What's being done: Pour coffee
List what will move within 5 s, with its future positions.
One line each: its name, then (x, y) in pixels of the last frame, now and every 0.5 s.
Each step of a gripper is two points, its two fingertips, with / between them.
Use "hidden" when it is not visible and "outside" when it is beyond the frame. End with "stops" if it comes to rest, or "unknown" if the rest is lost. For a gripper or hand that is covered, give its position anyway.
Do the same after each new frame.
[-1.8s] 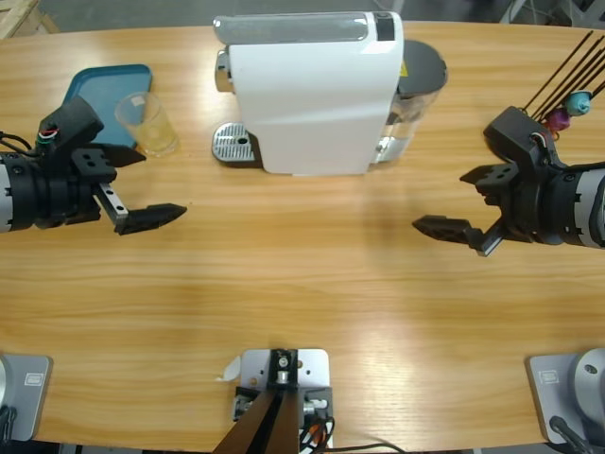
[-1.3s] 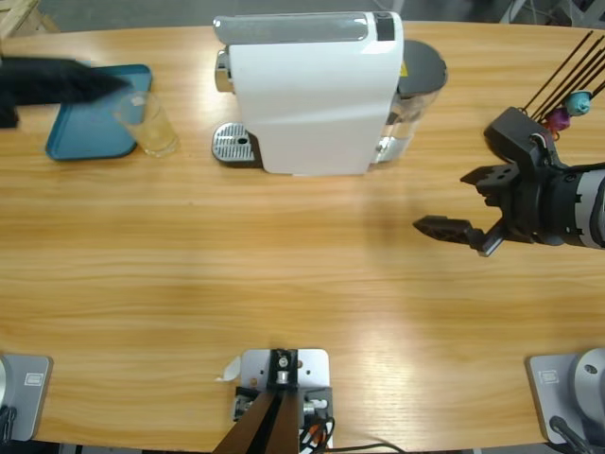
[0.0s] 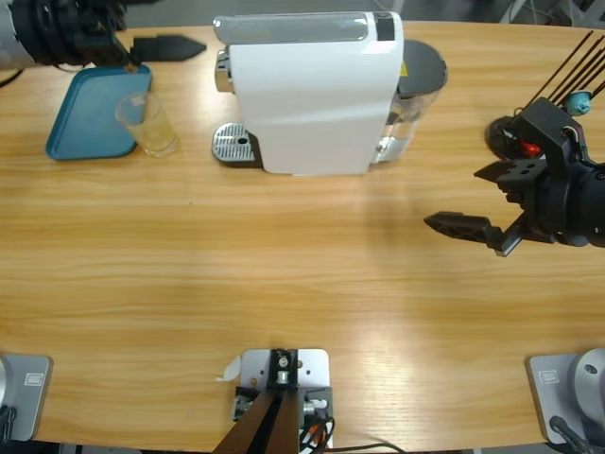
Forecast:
silver coffee machine lever: (290, 28) (290, 28) (290, 28) (291, 28) (291, 28) (301, 25) (350, 10) (360, 8) stops
left gripper: (207, 47)/(170, 0) (210, 46)/(173, 0) (215, 32)/(180, 0) (218, 32)/(184, 0) (221, 33)/(188, 0) (224, 33)/(192, 0) outside outside outside (151, 55)/(99, 14) (126, 168)/(80, 119)
right gripper: (423, 219)/(474, 174) (423, 219)/(474, 174) (423, 219)/(474, 174) (423, 219)/(474, 174) (423, 219)/(474, 174) (423, 219)/(474, 174) (423, 219)/(474, 174) (423, 219)/(474, 174) (423, 219)/(474, 174) (423, 219)/(474, 174) (522, 139)/(571, 107)

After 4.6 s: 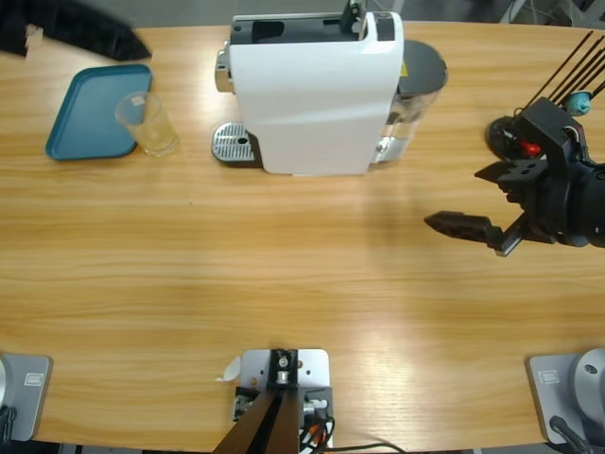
teal coffee capsule: (578, 103) (578, 103) (578, 103) (578, 103) (578, 103) (578, 103) (578, 103) (577, 102) (577, 99) (592, 84) (603, 73)
left gripper: (151, 55)/(99, 14) (120, 197)/(76, 145) (129, 204)/(85, 159) (137, 208)/(93, 167) (142, 205)/(98, 165) (146, 203)/(101, 165) stops
right gripper: (423, 219)/(474, 174) (546, 119)/(596, 90) (561, 103)/(601, 80) (567, 95)/(602, 75) (559, 99)/(594, 78) (555, 101)/(590, 80) (550, 106)/(581, 82) (558, 108)/(576, 84) (561, 107)/(576, 83) (579, 91)/(590, 70) (593, 79)/(600, 61)

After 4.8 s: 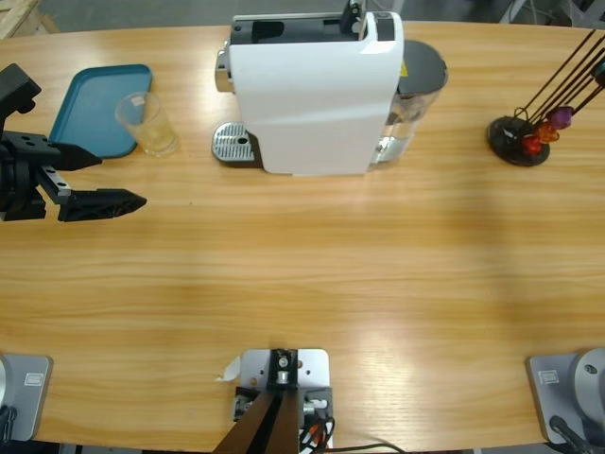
teal coffee capsule: (603, 73) hidden hidden hidden hidden (193, 25) (198, 9) (233, 2) (241, 20) (248, 7) (253, 11)
left gripper: (147, 201)/(103, 162) (147, 201)/(103, 162) (149, 203)/(105, 164) (155, 206)/(111, 169) (159, 209)/(115, 172) stops
right gripper: (593, 79)/(600, 61) outside outside outside outside (202, 42)/(206, 14) (207, 22)/(211, 3) (237, 10)/(240, 0) (246, 31)/(249, 9) (252, 16)/(255, 0) (259, 21)/(262, 2)

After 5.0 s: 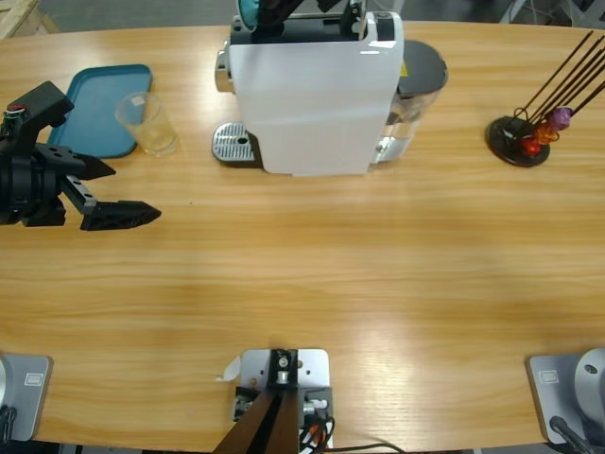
silver coffee machine lever: (360, 8) (360, 8) (360, 8) (360, 8) (360, 8) (360, 8) (360, 8) (360, 8) (357, 7) (347, 6) (338, 5)
teal coffee capsule: (253, 11) (261, 23) hidden hidden hidden hidden hidden hidden hidden hidden hidden
right gripper: (259, 21)/(262, 2) (266, 33)/(268, 13) (257, 47)/(266, 0) outside outside outside outside outside outside outside outside

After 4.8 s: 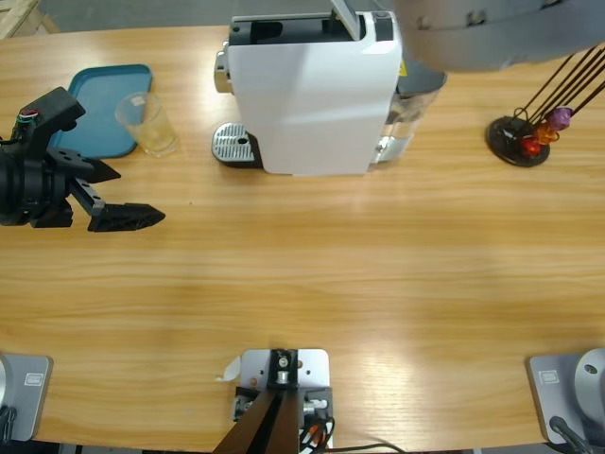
silver coffee machine lever: (338, 5) hidden hidden hidden hidden hidden hidden hidden hidden (290, 28) (290, 28)
right gripper: outside outside (255, 14)/(267, 0) (248, 22)/(260, 2) (236, 35)/(248, 6) (231, 38)/(243, 7) (230, 36)/(242, 5) (231, 37)/(243, 6) (233, 39)/(245, 8) (243, 50)/(257, 9) (300, 44)/(328, 2)

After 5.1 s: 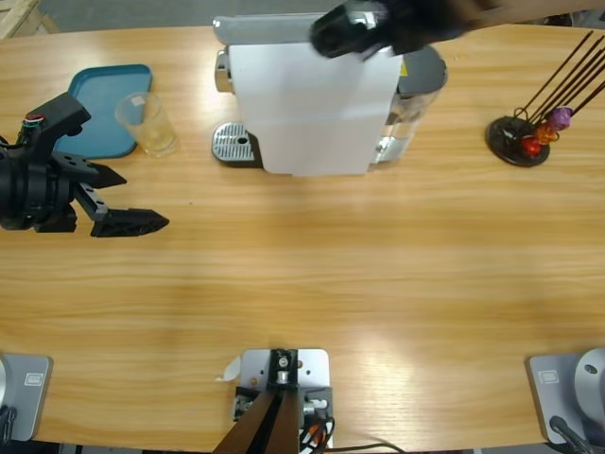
clear plastic cup: (147, 124) (147, 124) (147, 124) (147, 124) (150, 123) (153, 122) (155, 118) (157, 117) (152, 118) (160, 129) (167, 137)
left gripper: (170, 221)/(128, 182) (145, 178)/(106, 152) (120, 135)/(85, 121) (143, 141)/(114, 124) (169, 144)/(143, 123) (177, 132)/(154, 111) (175, 132)/(156, 106) (179, 121)/(157, 101) (175, 118)/(152, 102) (184, 131)/(154, 115) (192, 140)/(157, 124)
right gripper: (314, 42)/(345, 0) (385, 113)/(431, 69) (456, 183)/(517, 138) (469, 200)/(532, 153) (469, 200)/(532, 153) (472, 200)/(534, 153) (471, 201)/(532, 155) (469, 204)/(530, 157) (467, 207)/(528, 159) (470, 208)/(530, 161) (472, 209)/(532, 162)

